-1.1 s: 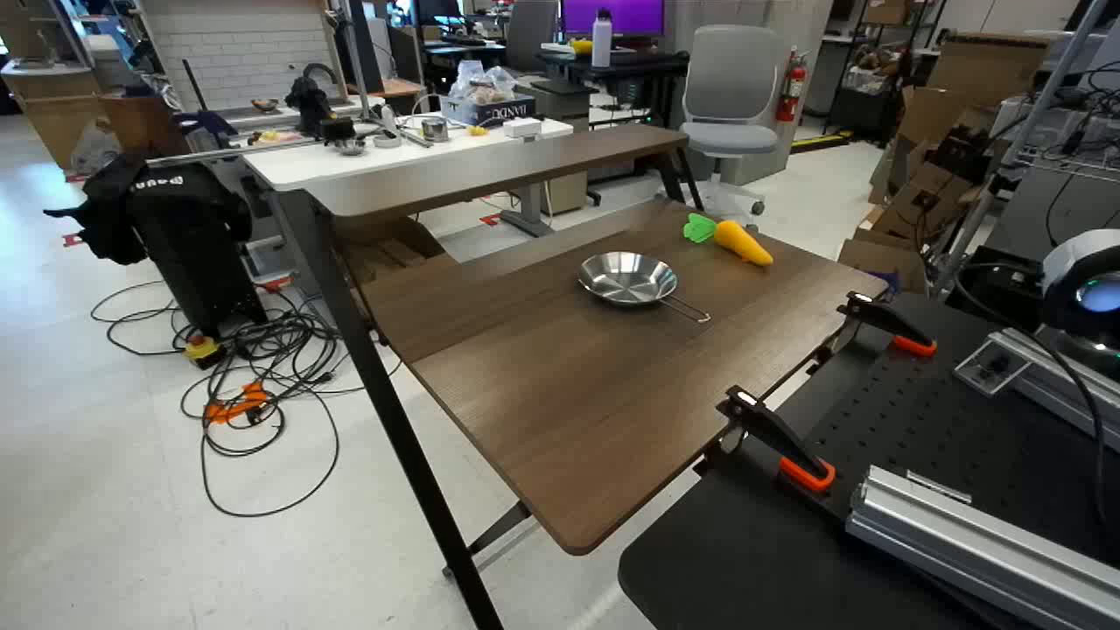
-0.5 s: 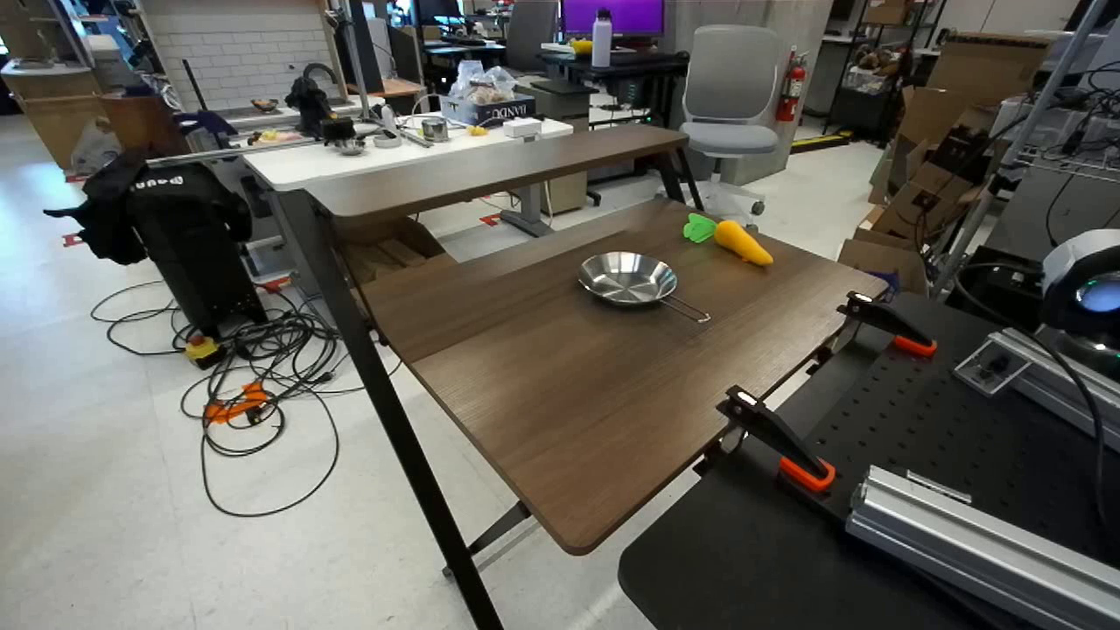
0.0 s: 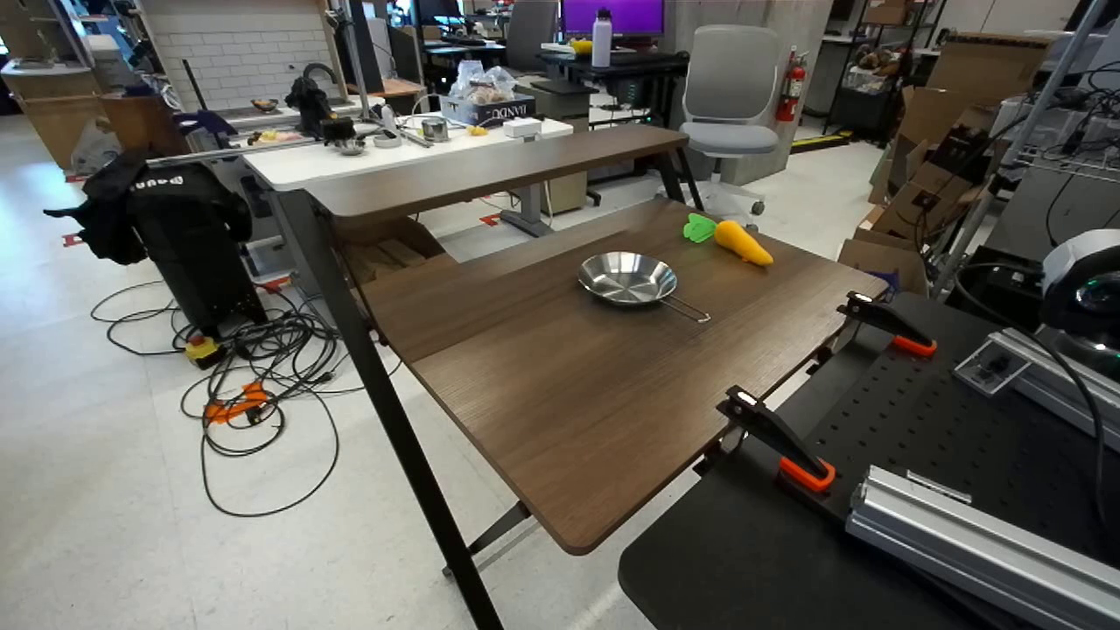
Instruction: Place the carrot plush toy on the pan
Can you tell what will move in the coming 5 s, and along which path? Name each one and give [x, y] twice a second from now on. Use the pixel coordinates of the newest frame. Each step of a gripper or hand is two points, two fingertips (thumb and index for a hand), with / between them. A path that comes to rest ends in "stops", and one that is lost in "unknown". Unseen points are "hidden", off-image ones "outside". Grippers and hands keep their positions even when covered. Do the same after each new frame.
white VR controller: hidden hidden hidden hidden [1101, 115] [1057, 132] [1006, 153] [964, 171] [933, 191] [923, 208] [938, 190]
human hand: outside outside outside outside [1109, 101]/[1083, 100] [1056, 126]/[1025, 116] [1003, 148]/[974, 137] [963, 165]/[935, 154] [934, 184]/[905, 175] [923, 202]/[895, 195] [938, 185]/[909, 181]
gripper: outside outside outside [961, 18]/[917, 22] [931, 94]/[884, 107] [891, 140]/[847, 156] [839, 157]/[797, 173] [807, 181]/[768, 199] [774, 200]/[737, 218] [755, 228]/[721, 247] [739, 239]/[720, 250]

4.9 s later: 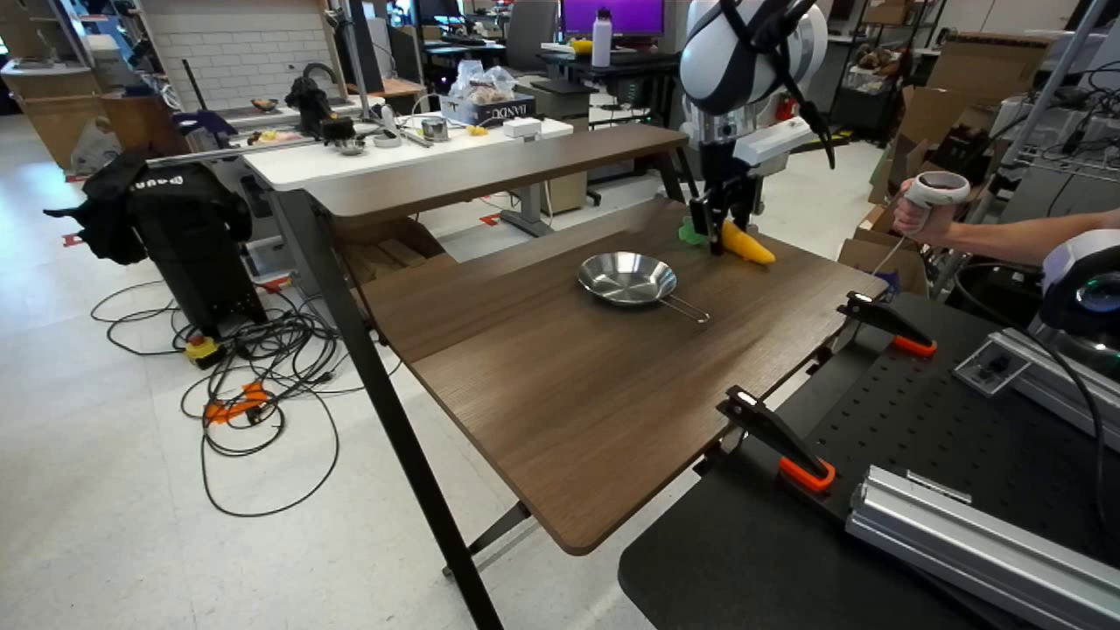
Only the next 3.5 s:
carrot plush toy: [730, 240] [723, 234] [700, 227] [673, 220] [646, 213] [635, 227] [629, 255] [625, 273]
white VR controller: [933, 194] [972, 164] [989, 155] [1000, 151] [1012, 147] [1011, 154] [1033, 136] [1052, 117]
human hand: [933, 189]/[905, 185] [969, 158]/[940, 153] [986, 149]/[953, 144] [997, 146]/[961, 139] [1008, 142]/[968, 135] [1007, 148]/[967, 143] [1028, 131]/[986, 124] [1047, 114]/[1005, 105]
gripper: [741, 240]/[719, 252] [728, 236]/[722, 240] [712, 214]/[707, 216] [679, 198]/[675, 201] [647, 211]/[643, 214] [636, 229]/[630, 233] [648, 226]/[623, 247] [653, 203]/[619, 230]

